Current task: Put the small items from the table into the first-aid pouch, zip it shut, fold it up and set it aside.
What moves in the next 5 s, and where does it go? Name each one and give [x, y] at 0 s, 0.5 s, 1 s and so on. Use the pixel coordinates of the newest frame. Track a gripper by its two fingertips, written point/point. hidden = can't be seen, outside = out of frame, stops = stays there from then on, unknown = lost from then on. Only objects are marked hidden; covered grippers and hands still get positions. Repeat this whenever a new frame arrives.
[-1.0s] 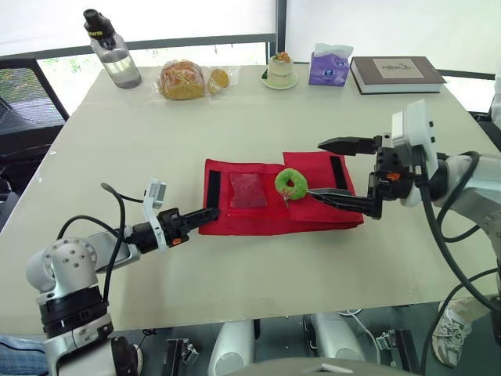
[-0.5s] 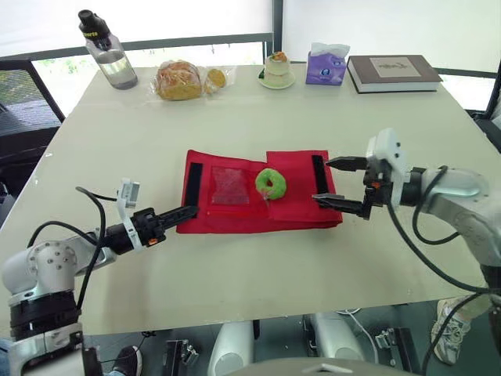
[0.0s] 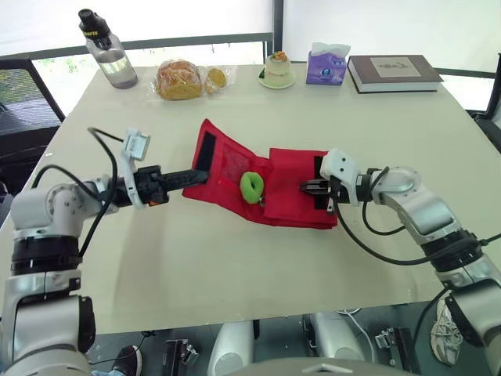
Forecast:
red first-aid pouch: [258, 184] [288, 179] [294, 181] [300, 182] [304, 184] [305, 185] [307, 185] stops
green plush donut keychain: [251, 187] [279, 185] hidden hidden hidden hidden hidden hidden hidden hidden hidden
left gripper: [209, 174]/[207, 179] [268, 165]/[266, 170] [286, 174]/[285, 178] [305, 182]/[303, 186] [318, 189]/[316, 195] [321, 194]/[323, 203] [324, 199]/[329, 212] [332, 203]/[334, 213] [342, 207]/[339, 212] [360, 199]/[357, 201] [335, 157]/[331, 161]
right gripper: [301, 185]/[300, 189] [292, 193]/[291, 197] [330, 191]/[325, 200] [368, 189]/[359, 204] [392, 187]/[379, 207] [393, 186]/[378, 209] [394, 184]/[377, 211] [394, 183]/[378, 210] [394, 182]/[378, 209] [397, 184]/[380, 210] [399, 184]/[381, 211]

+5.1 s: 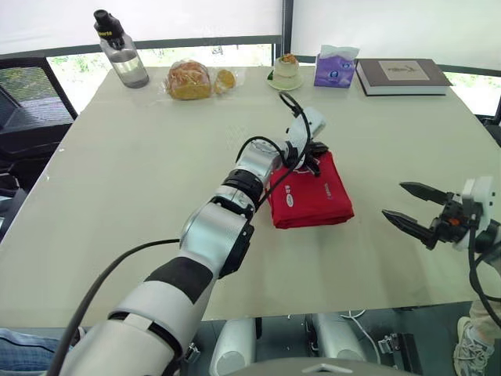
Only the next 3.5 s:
red first-aid pouch: [309, 188] [308, 189] [304, 188] [305, 188] [303, 185] [359, 146] [396, 124] [398, 126]
left gripper: [328, 147]/[324, 151] [303, 133]/[299, 139] [248, 122]/[258, 137] [242, 144]/[253, 182] [244, 142]/[256, 183] [261, 123]/[279, 159] [274, 114]/[297, 145] [249, 147]/[272, 173]
right gripper: [399, 184]/[381, 211] [401, 189]/[384, 215] [387, 172]/[371, 196] [349, 180]/[333, 189] [329, 187]/[322, 191] [369, 152]/[365, 156] [393, 133]/[387, 136] [393, 167]/[374, 173]

